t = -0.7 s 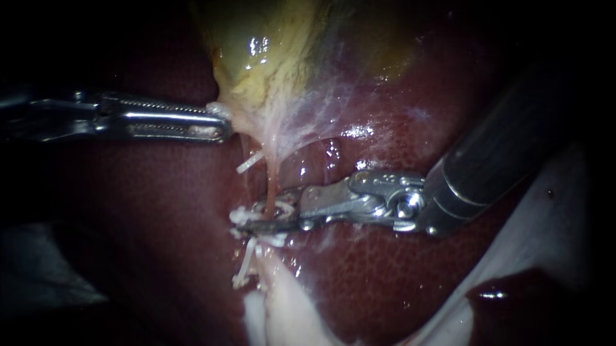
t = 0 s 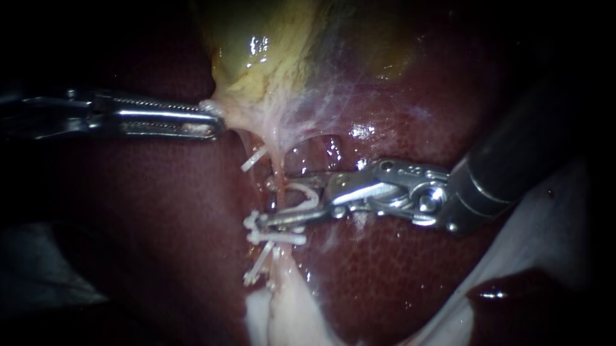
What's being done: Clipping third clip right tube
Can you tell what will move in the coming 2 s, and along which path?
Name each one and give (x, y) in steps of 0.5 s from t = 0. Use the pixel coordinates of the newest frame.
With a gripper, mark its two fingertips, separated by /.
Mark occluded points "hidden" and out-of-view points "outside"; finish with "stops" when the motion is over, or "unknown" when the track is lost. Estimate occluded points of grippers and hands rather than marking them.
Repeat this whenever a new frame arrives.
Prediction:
white surgical clip: (286, 203) (279, 203) (273, 198) (273, 193) (271, 185)
left gripper: (220, 115)/(220, 132) (217, 113)/(217, 130) (214, 110)/(213, 126) stops
right gripper: (252, 222)/(267, 182) (245, 223)/(253, 185) (244, 219)/(241, 180) (241, 212)/(238, 176) (238, 196)/(237, 173)

